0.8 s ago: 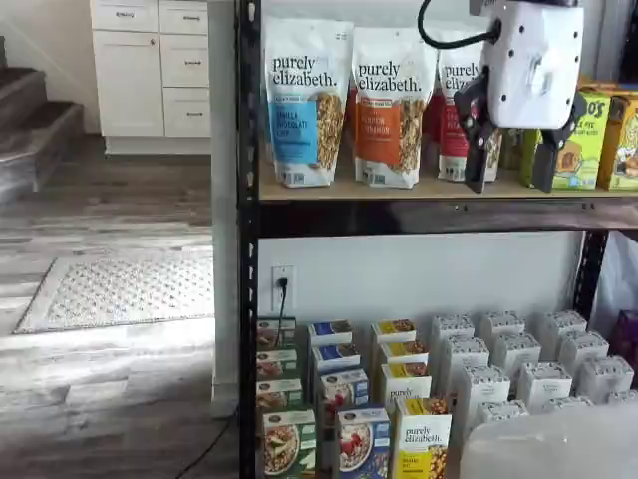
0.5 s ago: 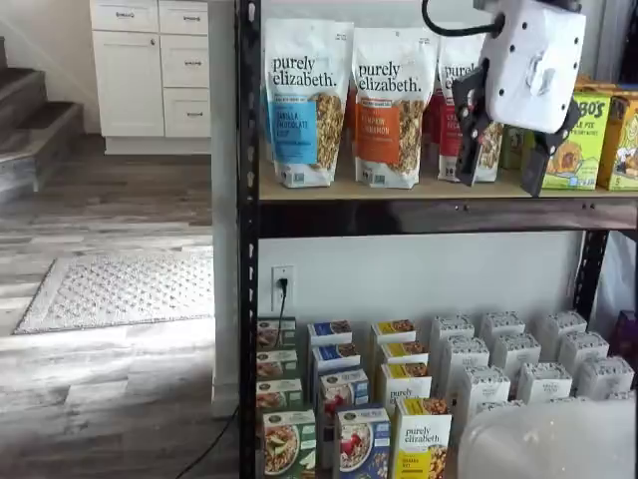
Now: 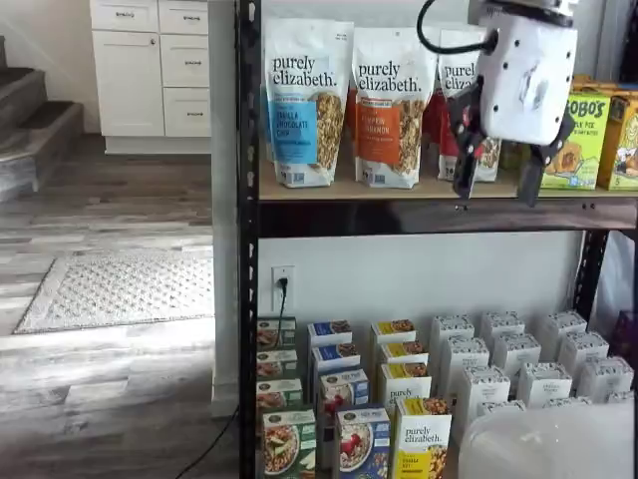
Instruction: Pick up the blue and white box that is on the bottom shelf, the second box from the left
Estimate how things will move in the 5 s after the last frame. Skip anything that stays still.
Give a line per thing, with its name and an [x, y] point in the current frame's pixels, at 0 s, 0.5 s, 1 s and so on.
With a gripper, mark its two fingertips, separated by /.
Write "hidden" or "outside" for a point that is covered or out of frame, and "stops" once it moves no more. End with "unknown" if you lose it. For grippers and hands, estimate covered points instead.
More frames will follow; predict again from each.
white robot gripper with black fingers: [462, 197]/[527, 205] [447, 231]/[507, 237] [430, 268]/[487, 272] [413, 306]/[468, 307] [404, 329]/[456, 330] [396, 347]/[446, 350] [385, 360]/[434, 361] [376, 372]/[423, 373] [371, 383]/[418, 383] [368, 393]/[414, 393] [365, 404]/[410, 403]

